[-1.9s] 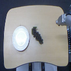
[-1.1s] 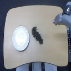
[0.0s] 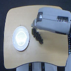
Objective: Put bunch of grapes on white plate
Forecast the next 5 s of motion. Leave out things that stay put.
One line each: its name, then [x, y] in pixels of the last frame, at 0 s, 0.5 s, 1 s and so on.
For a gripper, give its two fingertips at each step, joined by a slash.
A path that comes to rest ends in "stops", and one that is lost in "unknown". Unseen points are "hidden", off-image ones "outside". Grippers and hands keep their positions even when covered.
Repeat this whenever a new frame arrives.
bunch of dark grapes: [37, 35] [37, 35] [37, 35] [37, 35] [37, 35] [38, 36] [39, 37] [39, 37] [39, 37] [37, 35] [32, 33]
robot gripper: [35, 29]/[44, 29] [30, 30]/[40, 30] [29, 31]/[38, 31] [31, 31]/[40, 32] [32, 30]/[39, 31] [33, 31]/[39, 31] [34, 32]/[39, 32] [35, 32]/[39, 32] [35, 32]/[38, 32] [32, 30]/[36, 30] [29, 28]/[32, 29]

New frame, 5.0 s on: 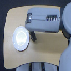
bunch of dark grapes: [32, 33] [28, 32] [24, 32] [22, 35] [21, 38] [22, 40] [23, 41] [22, 41] stops
robot gripper: [29, 28]/[32, 29] [25, 27]/[29, 27] [20, 27]/[24, 27] [18, 30]/[22, 30] [17, 34]/[21, 34] [18, 37]/[21, 37] [18, 38]/[22, 37] [17, 38]/[22, 37] [16, 38]/[23, 37] [14, 37]/[22, 36] [13, 36]/[22, 35]

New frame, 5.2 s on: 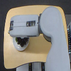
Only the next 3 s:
robot gripper: [13, 35]/[21, 35] [11, 30]/[20, 30] [10, 26]/[20, 26] [16, 26]/[25, 26] [29, 26]/[39, 27] [40, 24]/[50, 25] [45, 22]/[55, 23]

